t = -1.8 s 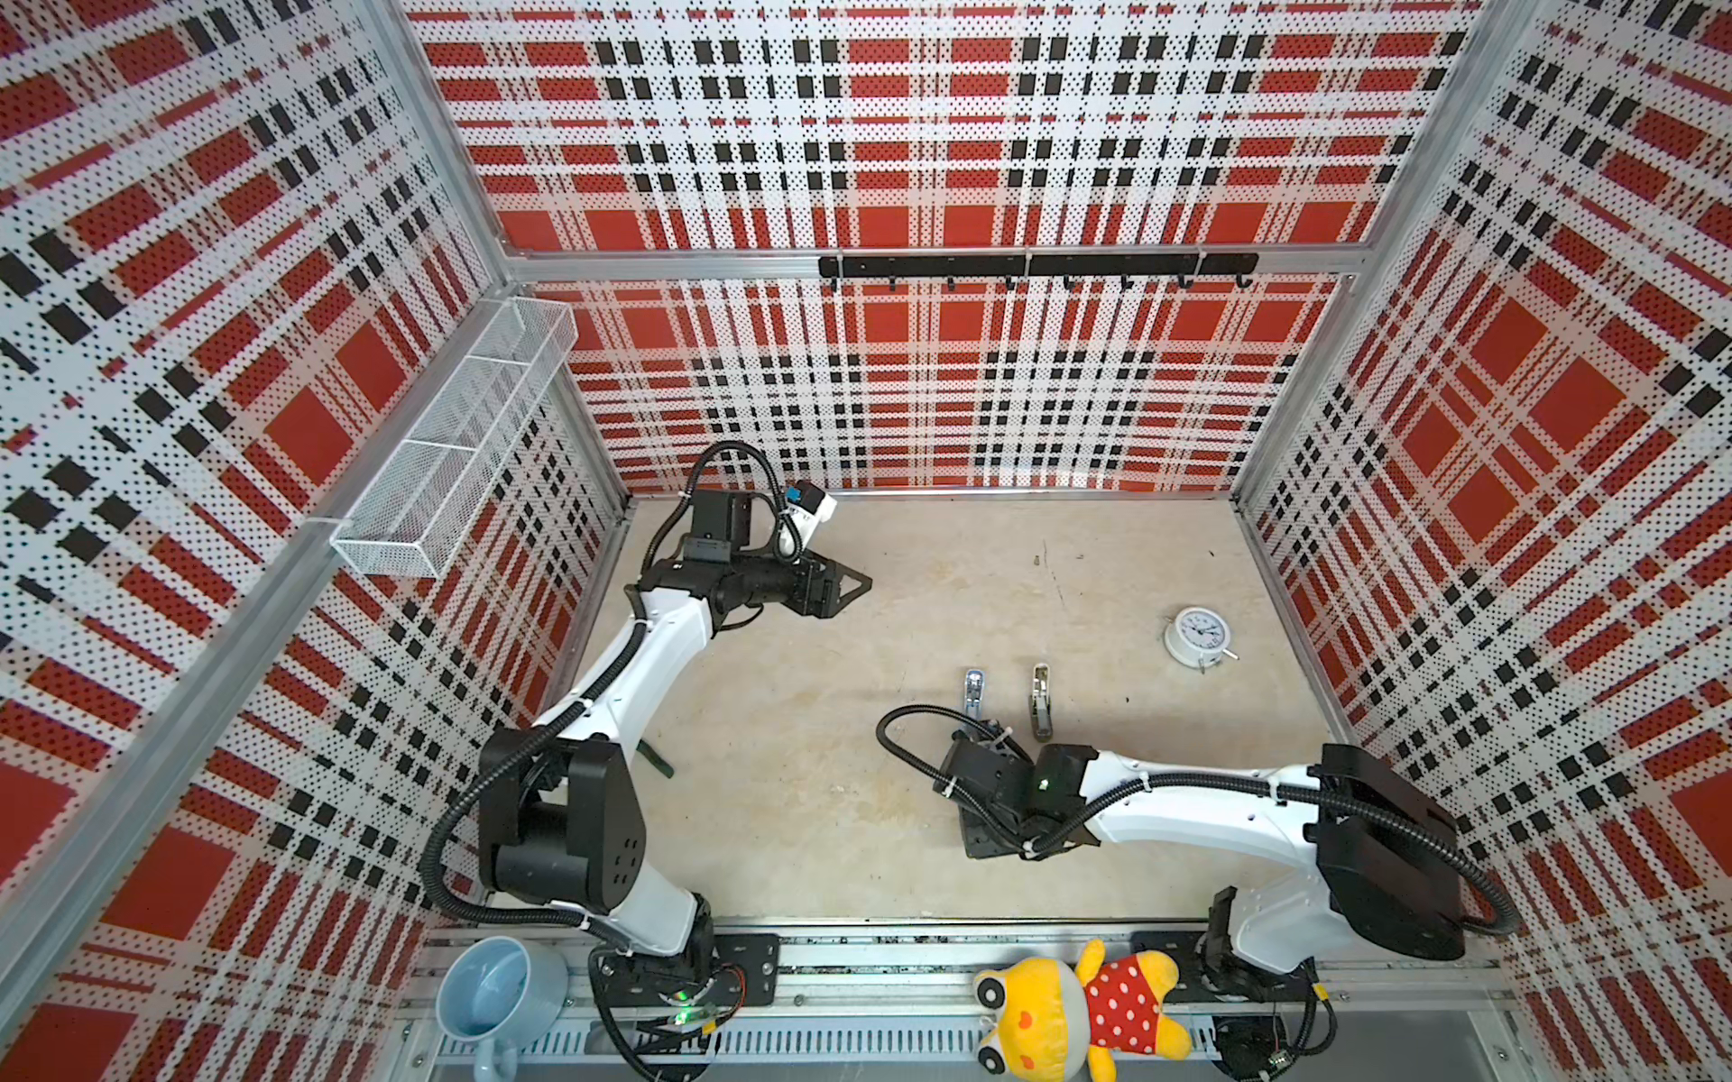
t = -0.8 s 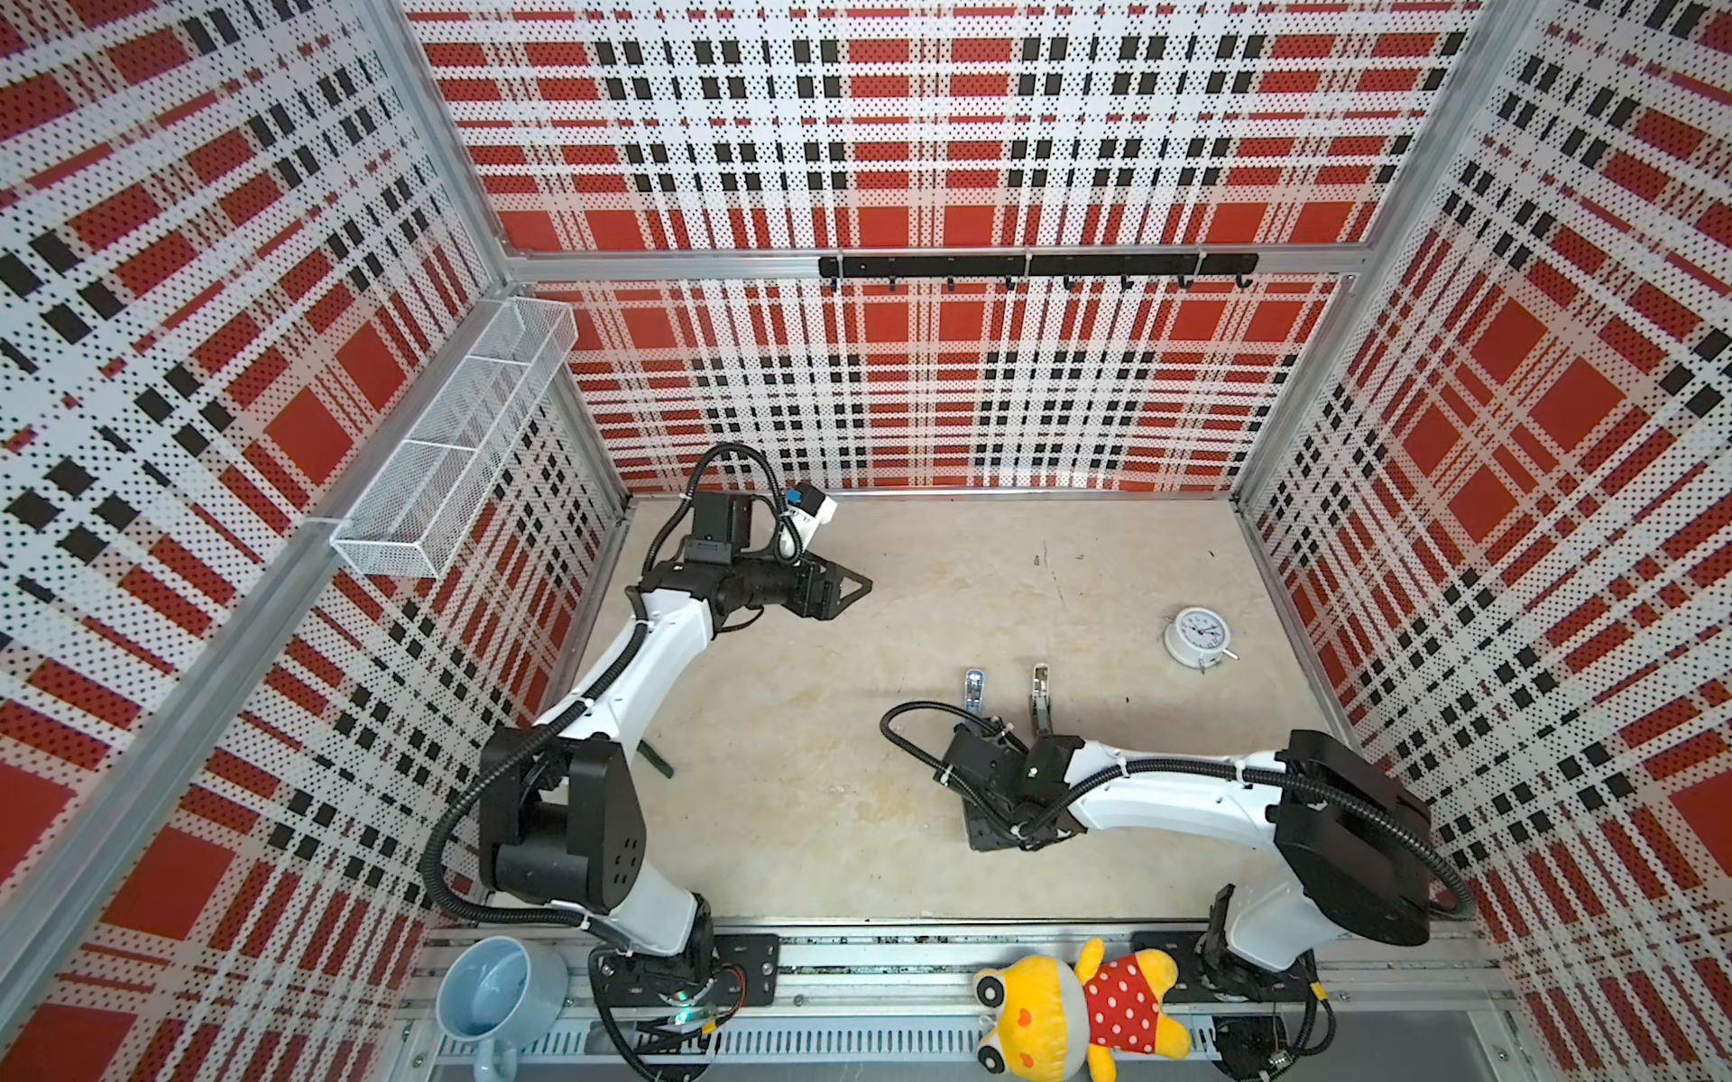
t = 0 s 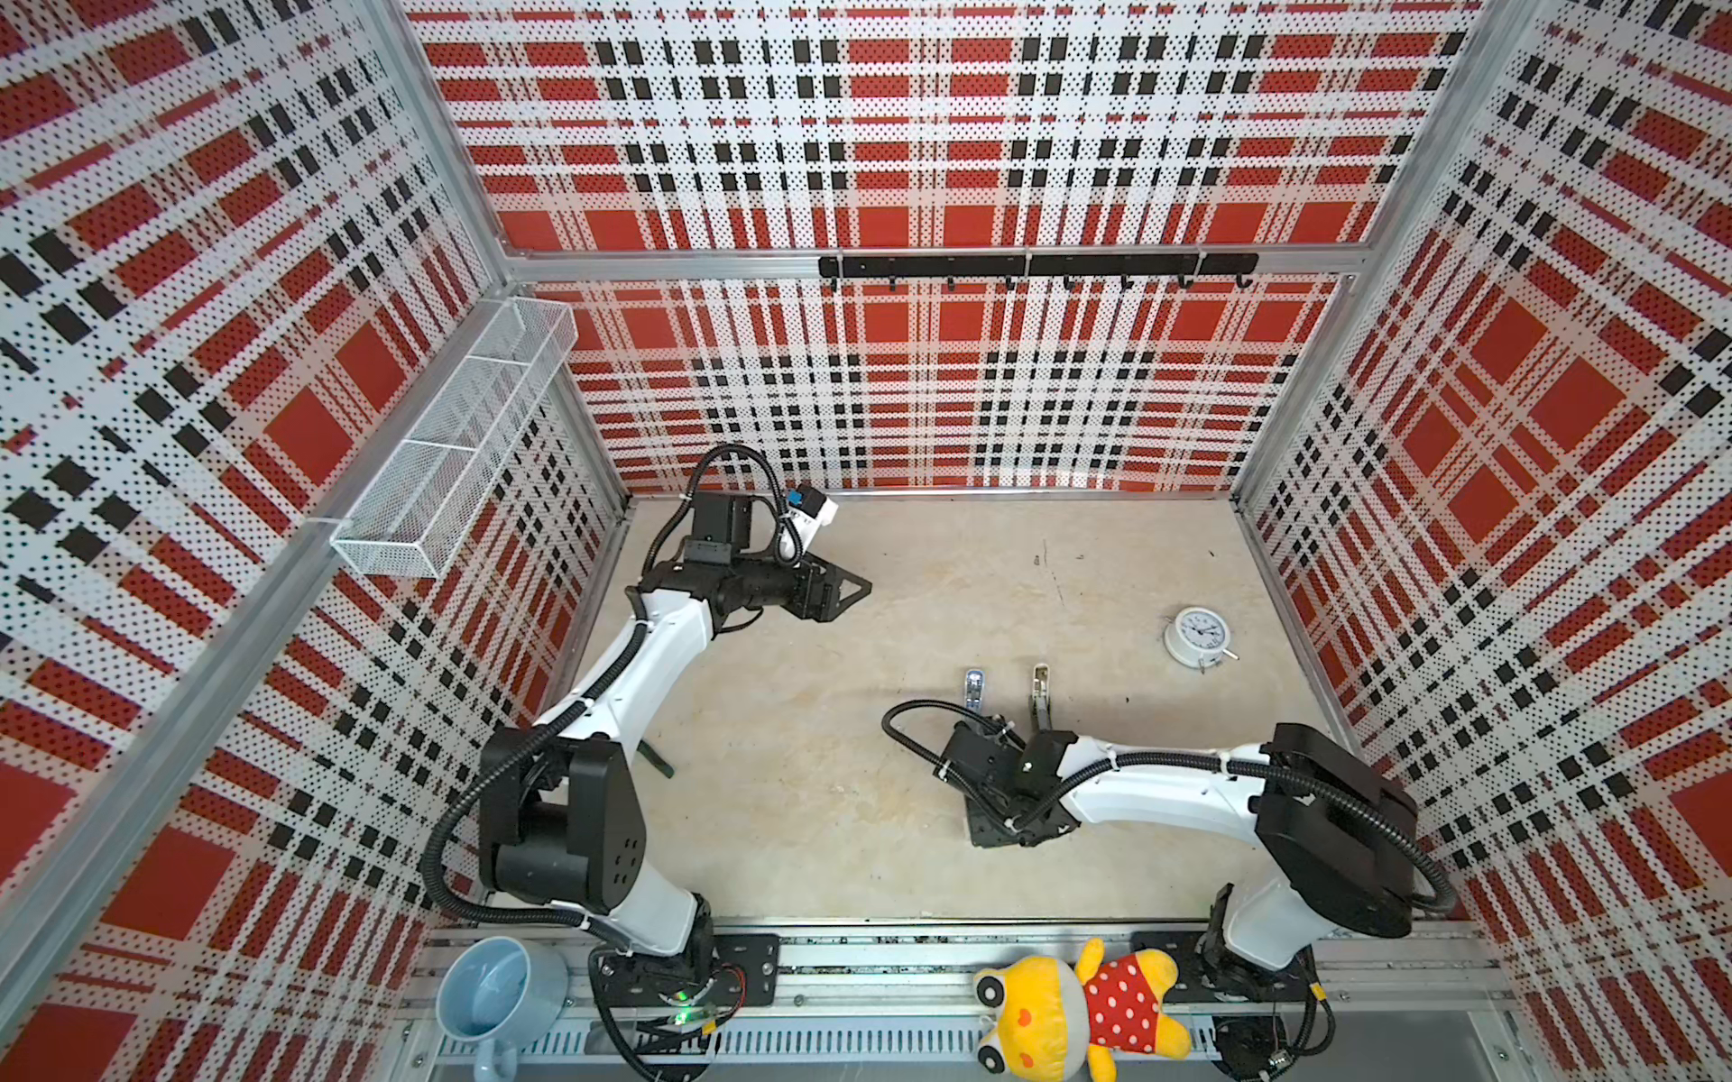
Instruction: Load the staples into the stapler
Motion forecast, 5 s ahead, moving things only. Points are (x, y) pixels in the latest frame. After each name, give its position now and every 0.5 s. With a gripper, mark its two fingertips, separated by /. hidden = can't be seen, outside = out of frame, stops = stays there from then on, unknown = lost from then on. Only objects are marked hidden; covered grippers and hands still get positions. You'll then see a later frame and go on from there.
robot's right gripper: (992, 822)/(1005, 820) (990, 822)/(1002, 820) (988, 822)/(1002, 820) (994, 821)/(1001, 820) (988, 809)/(995, 808) (995, 808)/(1002, 807) (984, 762)/(991, 762) (969, 719)/(975, 719) stops

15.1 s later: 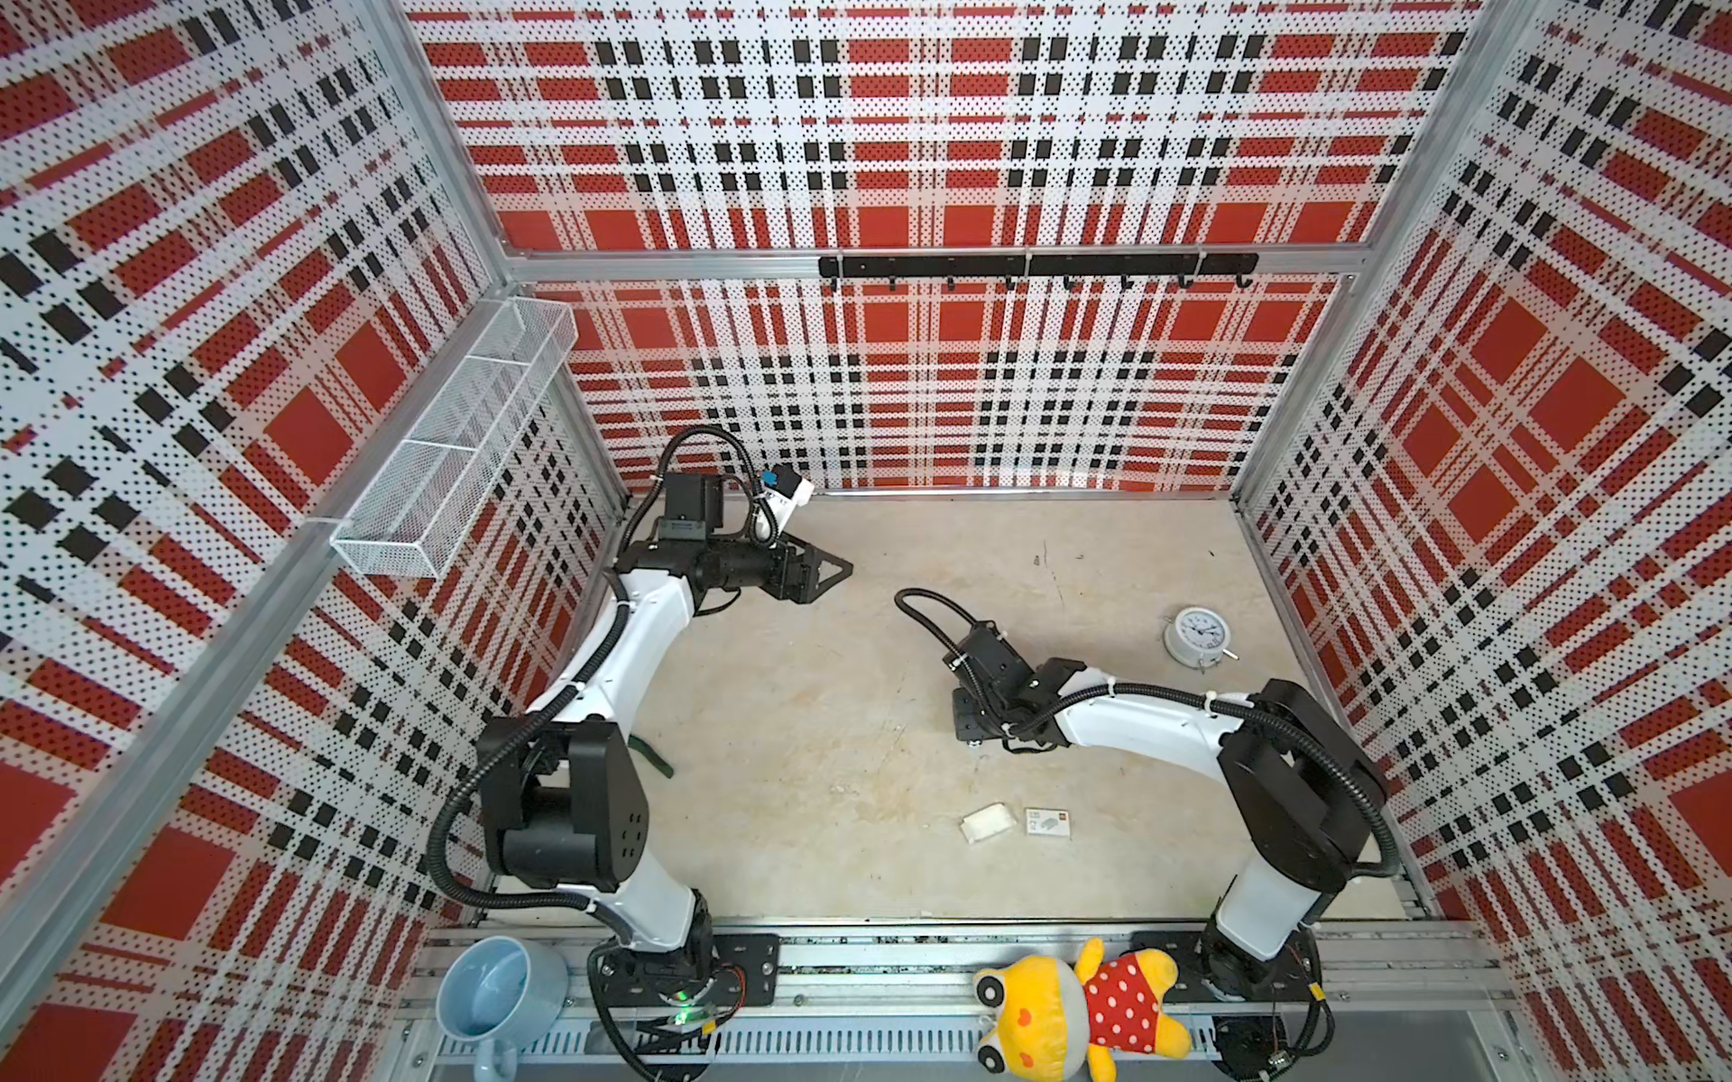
light blue stapler: (974, 709) hidden hidden hidden (915, 703) (903, 715) stops
robot's left gripper: (816, 550)/(848, 568) (814, 555)/(849, 574) (807, 564)/(843, 585) (778, 566)/(816, 582) (768, 564)/(805, 588) (763, 567)/(799, 596) (789, 563)/(821, 593) (797, 599)/(827, 621) (809, 622)/(837, 650) (806, 630)/(833, 663) (804, 641)/(828, 678)
robot's right gripper: (966, 712)/(986, 710) (962, 715)/(982, 712) (964, 720)/(980, 716) (955, 713)/(964, 710) (913, 724)/(924, 716) (907, 722)/(923, 711) (933, 732)/(949, 728) (914, 761)/(927, 760) (920, 749)/(931, 749) stops

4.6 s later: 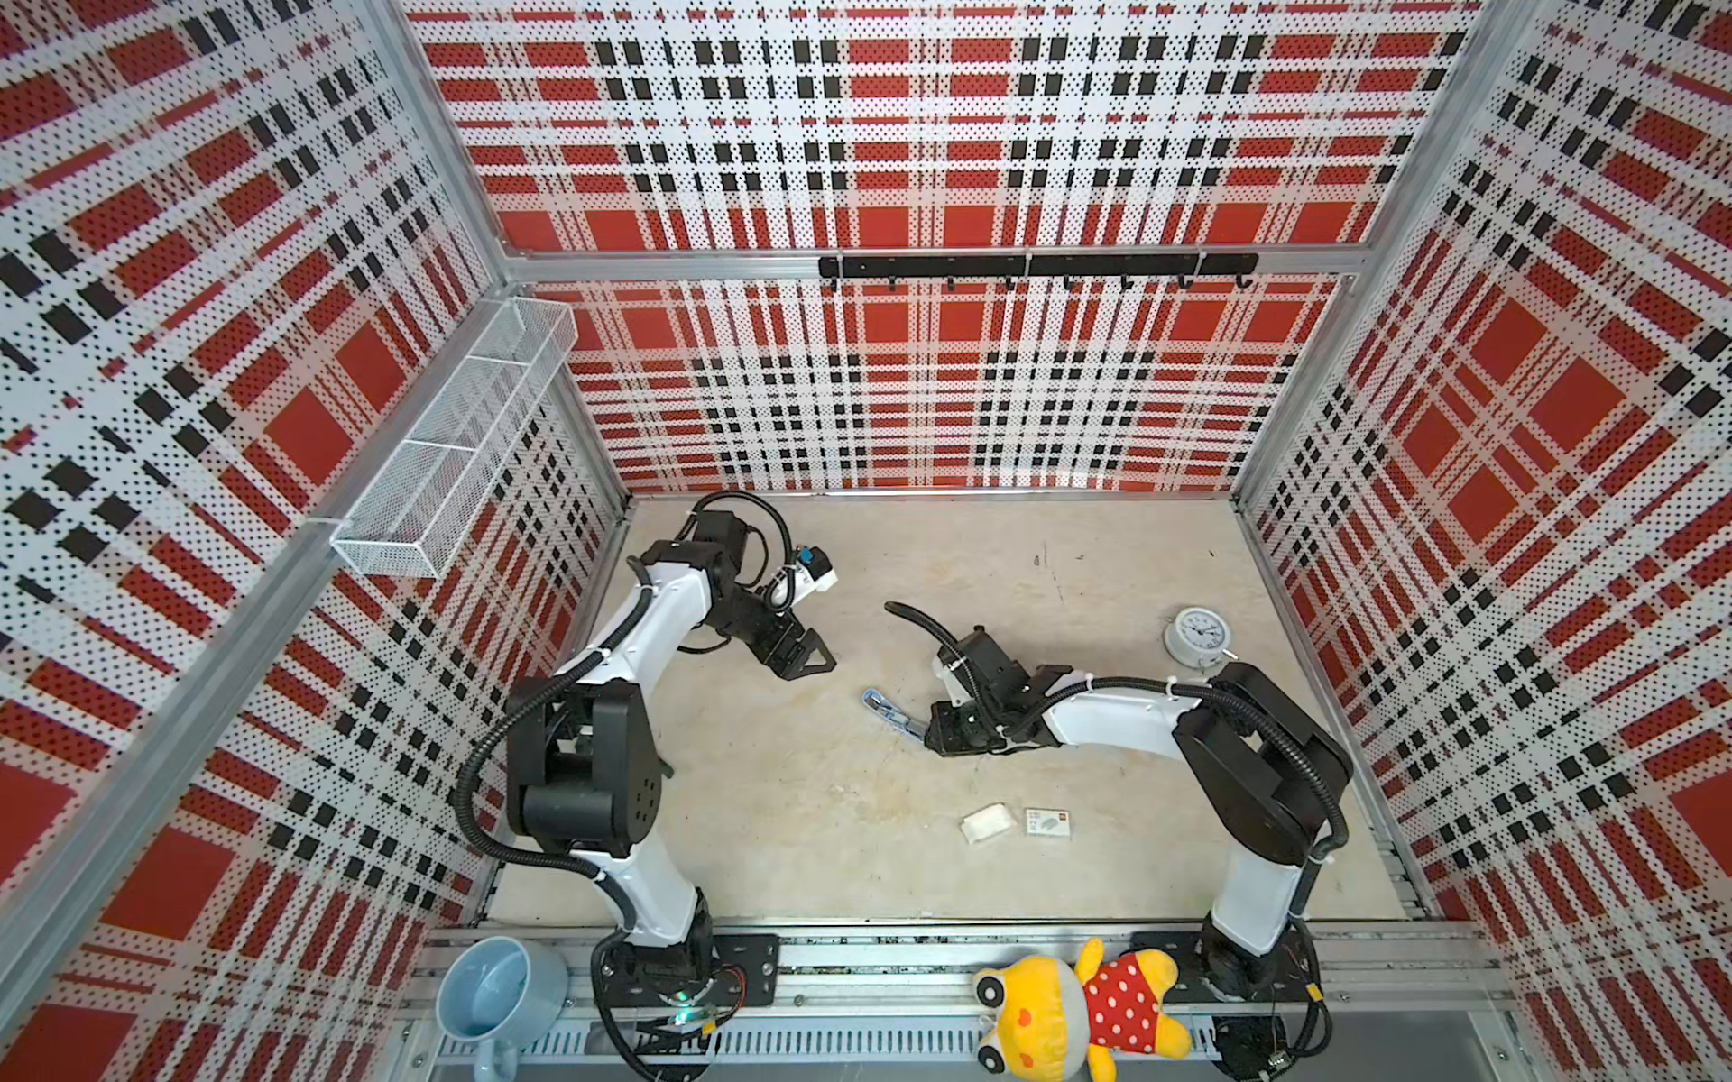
robot's left gripper: (805, 633)/(833, 665) (808, 645)/(830, 683) (819, 657)/(837, 694) (827, 663)/(843, 699) (834, 700)/(849, 736) (855, 709)/(868, 750) (862, 719)/(874, 754) stops
robot's right gripper: (926, 740)/(938, 739) (923, 741)/(931, 740) (924, 744)/(932, 743) (929, 732)/(937, 732) (935, 725)/(943, 725) (943, 685)/(950, 686) (932, 688)/(938, 690) (927, 688)/(932, 690) (929, 699)/(933, 701) stops

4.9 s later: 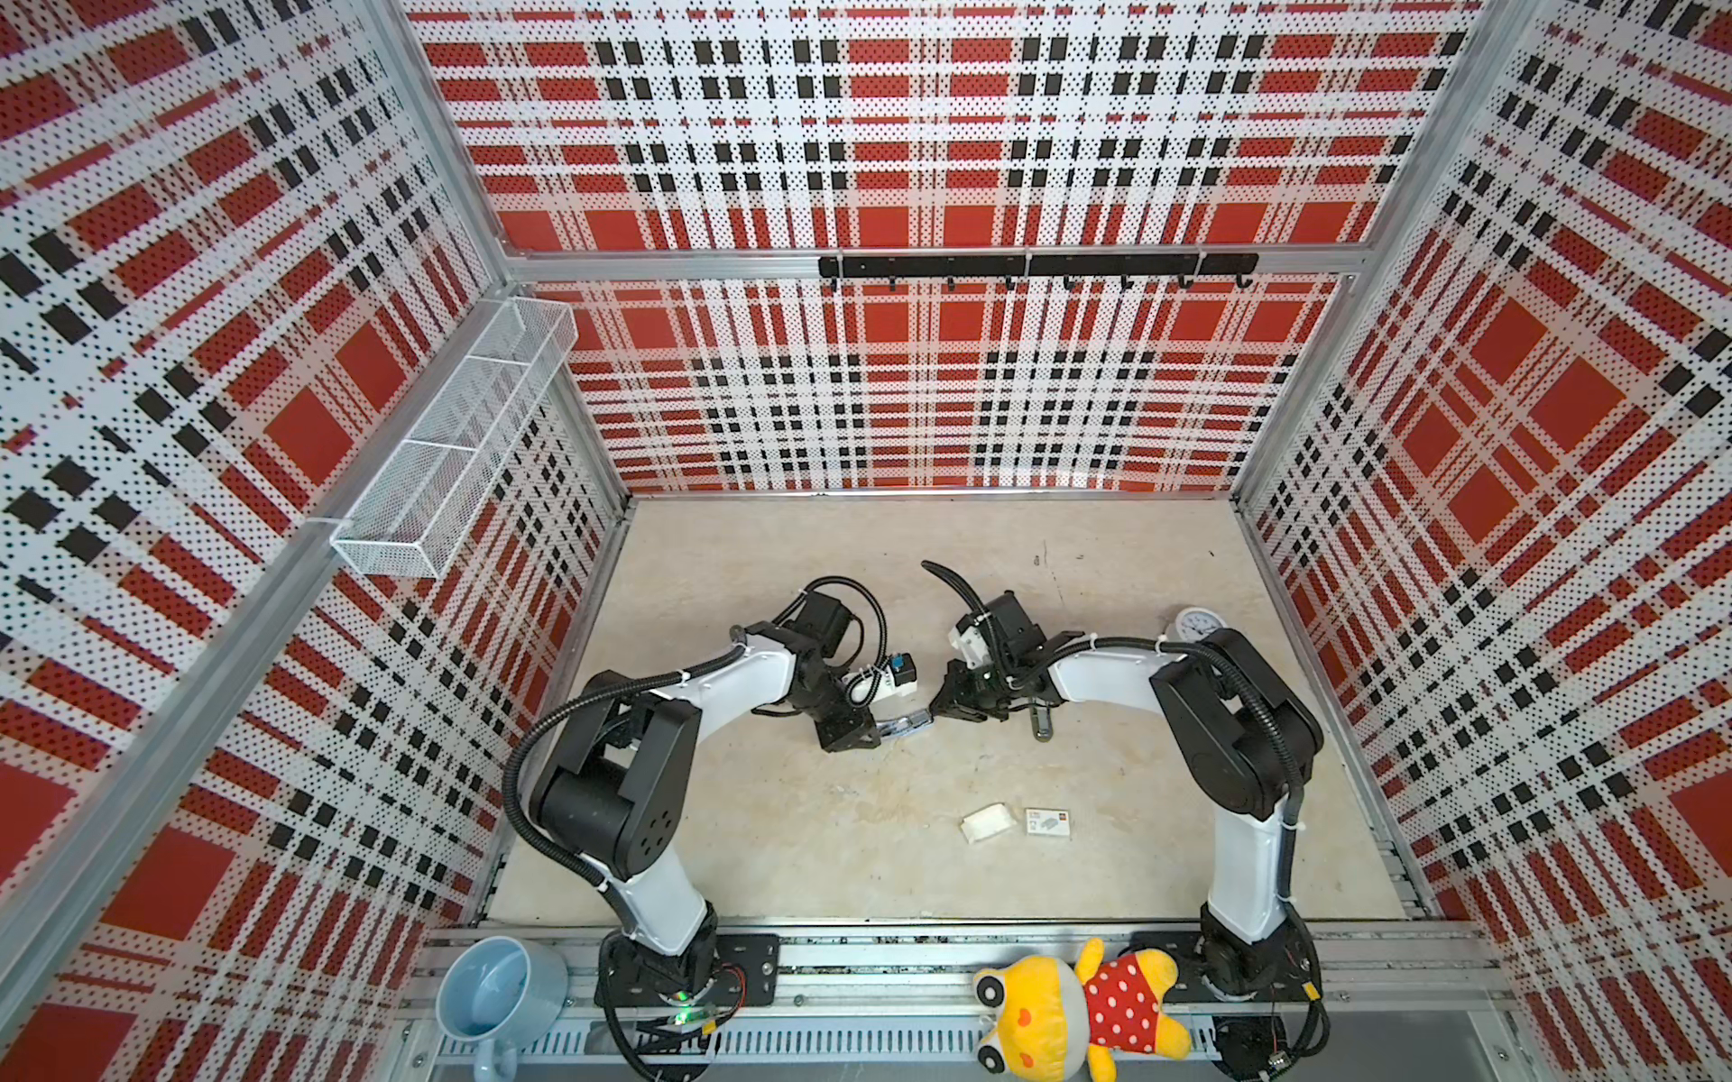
robot's left gripper: (872, 726)/(878, 745) (871, 729)/(877, 748) (873, 729)/(878, 743) (875, 726)/(880, 741) (881, 723)/(886, 738) (883, 722)/(888, 736) (894, 718)/(899, 732) stops
robot's right gripper: (930, 709)/(934, 710) (930, 709)/(934, 711) (931, 710)/(934, 711) (934, 710)/(936, 710) (933, 711)/(934, 711) (934, 710)/(935, 710) (932, 708)/(933, 708) (948, 706)/(950, 707) (968, 723)/(970, 723) stops

